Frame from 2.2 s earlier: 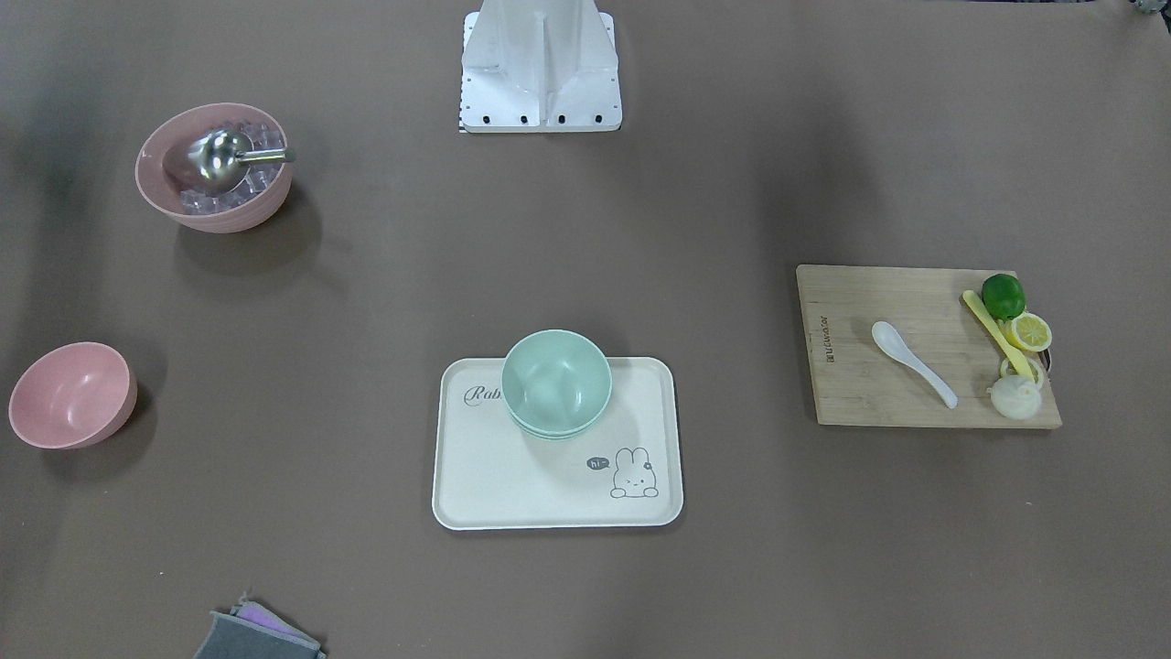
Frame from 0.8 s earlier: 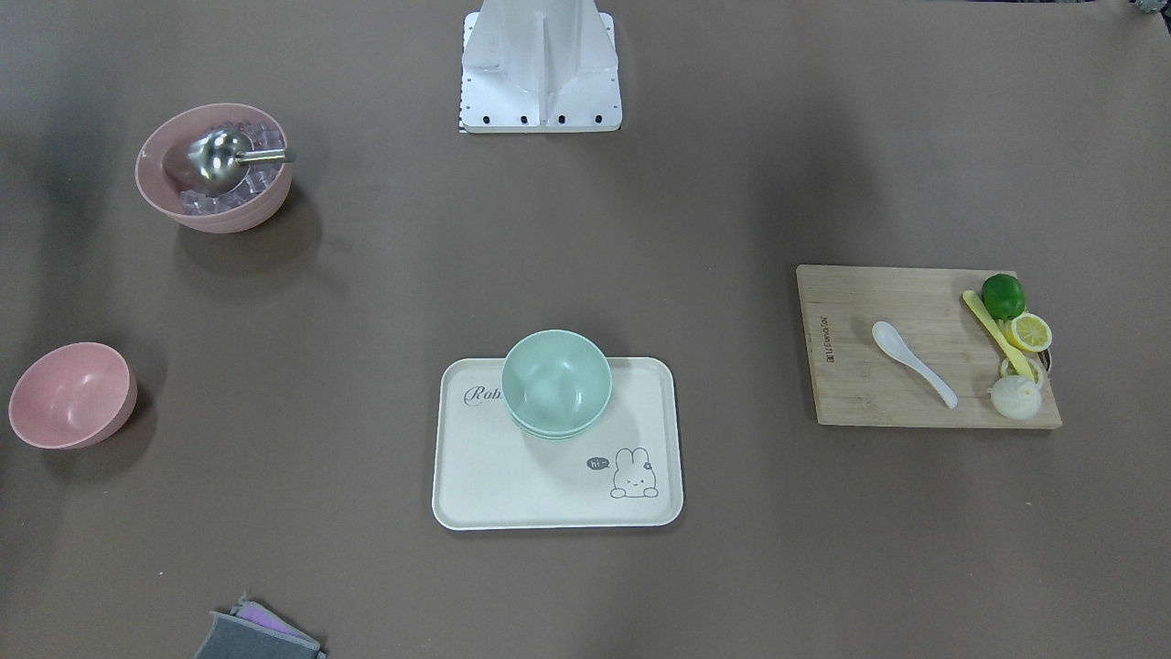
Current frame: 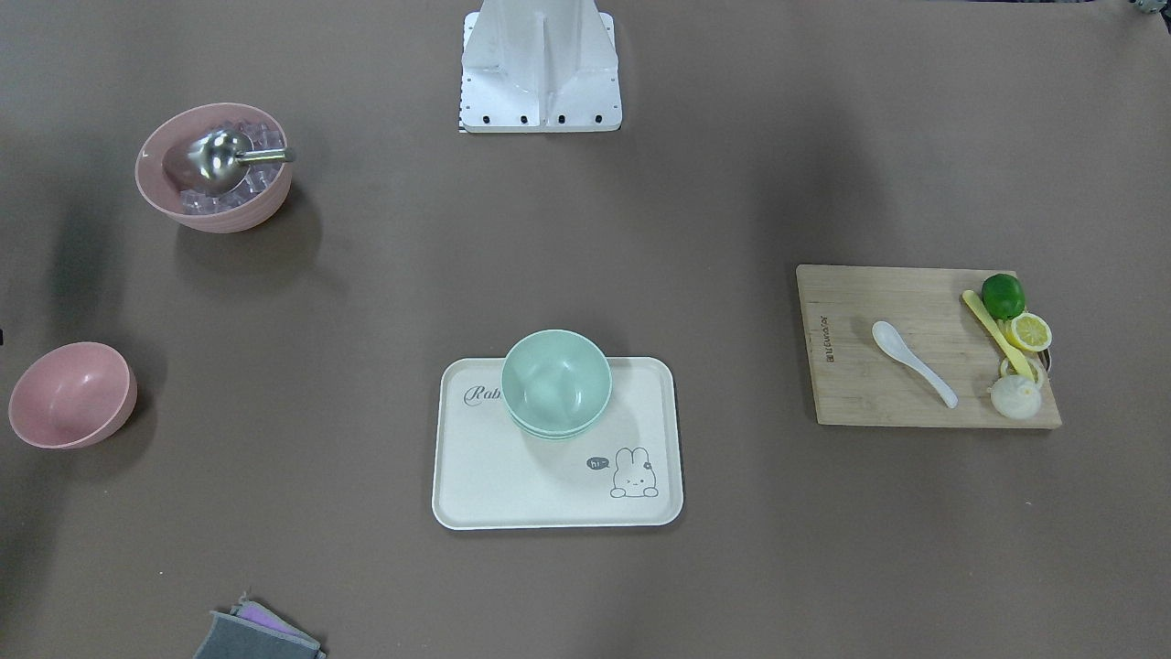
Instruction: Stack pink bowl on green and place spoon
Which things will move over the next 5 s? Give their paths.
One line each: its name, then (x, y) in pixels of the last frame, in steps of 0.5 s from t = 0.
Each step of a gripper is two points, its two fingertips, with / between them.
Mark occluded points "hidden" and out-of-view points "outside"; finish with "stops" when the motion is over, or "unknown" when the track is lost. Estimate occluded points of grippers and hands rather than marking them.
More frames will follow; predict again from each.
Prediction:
small pink bowl: (71, 395) (71, 395) (94, 396) (131, 397) (192, 394) (433, 369) (500, 363) (548, 366) (558, 369) stops
robot's left gripper: outside outside outside outside outside outside/(1145, 214) (1162, 232)/(1096, 228) (1142, 239)/(1078, 237) (1069, 286)/(1010, 292) (986, 338)/(934, 351) (958, 354)/(915, 367)
robot's right gripper: outside (57, 378)/outside (72, 392)/(2, 404) (60, 404)/(46, 406) (156, 402)/(153, 402) (396, 366)/(393, 366) (493, 348)/(490, 347) (516, 359)/(512, 358) (519, 359)/(515, 359) (522, 359)/(517, 358) (538, 358)/(500, 350)

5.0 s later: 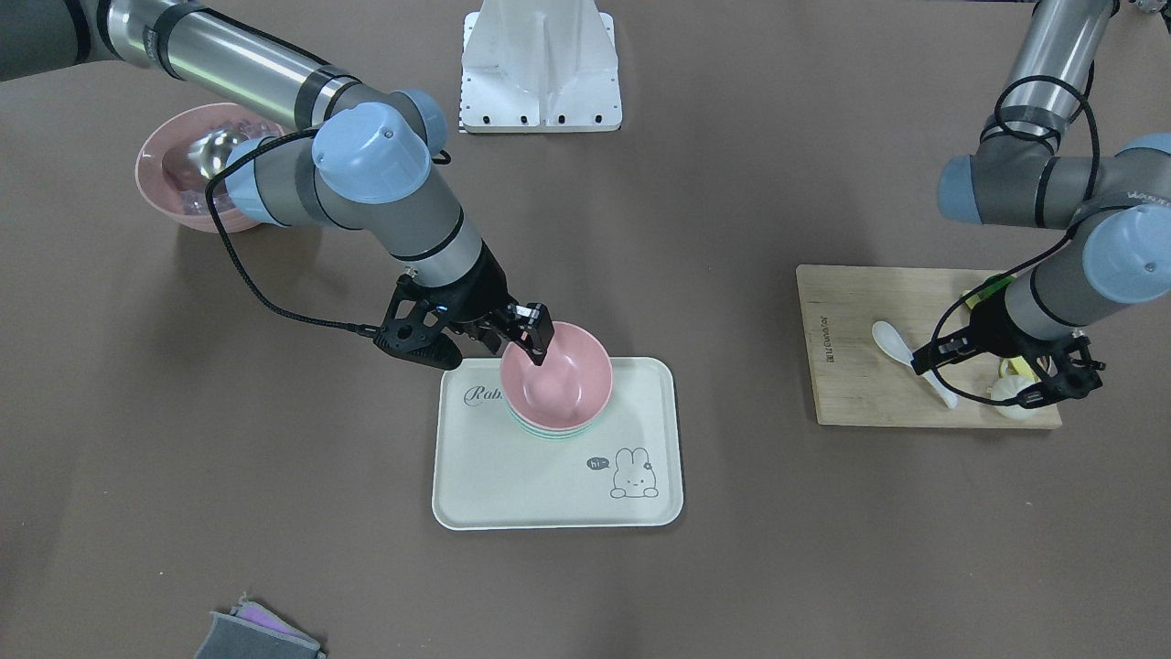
white spoon: (913, 362) (914, 361) (899, 365) (841, 371) (676, 375) (610, 383) (584, 388) stops
robot's left gripper: (959, 354)/(915, 367) (935, 357)/(901, 368) (912, 364)/(908, 365) (849, 376)/(845, 377) (678, 375)/(674, 376) (606, 374)/(589, 377) (744, 336)/(686, 340) (1012, 326)/(950, 314) outside/(1137, 284) outside outside
robot's right gripper: (538, 359)/(501, 351) (525, 351)/(464, 338) (485, 353)/(425, 338) (376, 354)/(320, 337) (184, 357)/(124, 348) (118, 348)/(55, 344) (75, 349)/(9, 346) outside outside outside outside

